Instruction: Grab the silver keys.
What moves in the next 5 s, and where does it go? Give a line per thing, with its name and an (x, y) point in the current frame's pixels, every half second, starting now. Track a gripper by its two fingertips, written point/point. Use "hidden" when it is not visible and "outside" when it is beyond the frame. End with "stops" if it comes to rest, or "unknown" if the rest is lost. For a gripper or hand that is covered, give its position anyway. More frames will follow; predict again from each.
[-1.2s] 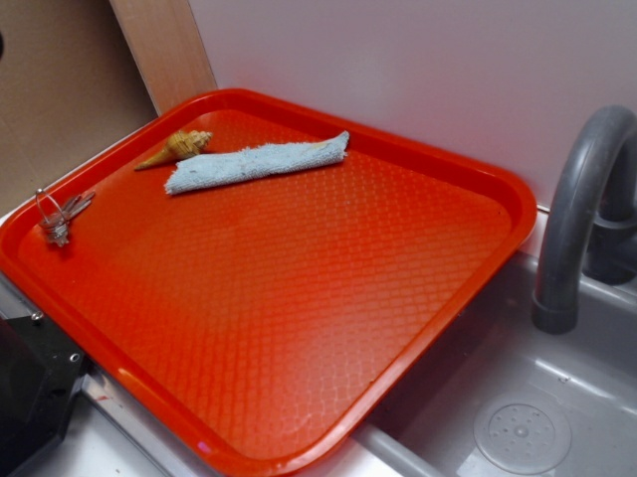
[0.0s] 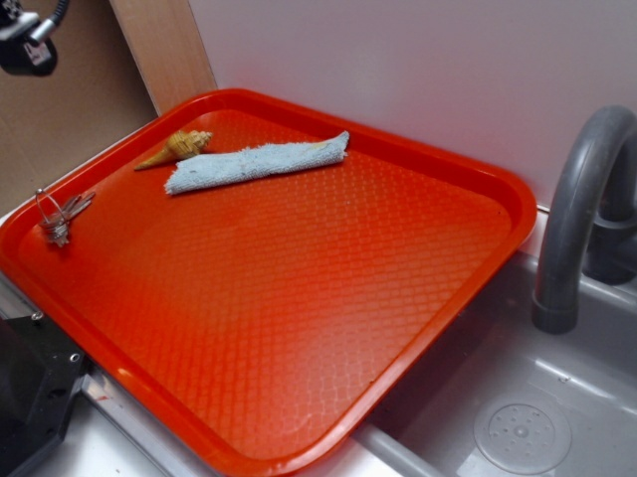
silver keys on a ring: (62, 217) (62, 217) (62, 217) (62, 217) (62, 217) (62, 217) (63, 216) (87, 187) (125, 140) (173, 110) (201, 91)
robot's right gripper: outside/(28, 69) outside/(14, 77) outside/(10, 86) outside/(22, 119) outside/(31, 137) outside/(64, 191) (26, 219)/(82, 204) (48, 210)/(70, 204) (93, 121)/(112, 120) (157, 24)/(174, 30) (196, 47)/(210, 51)

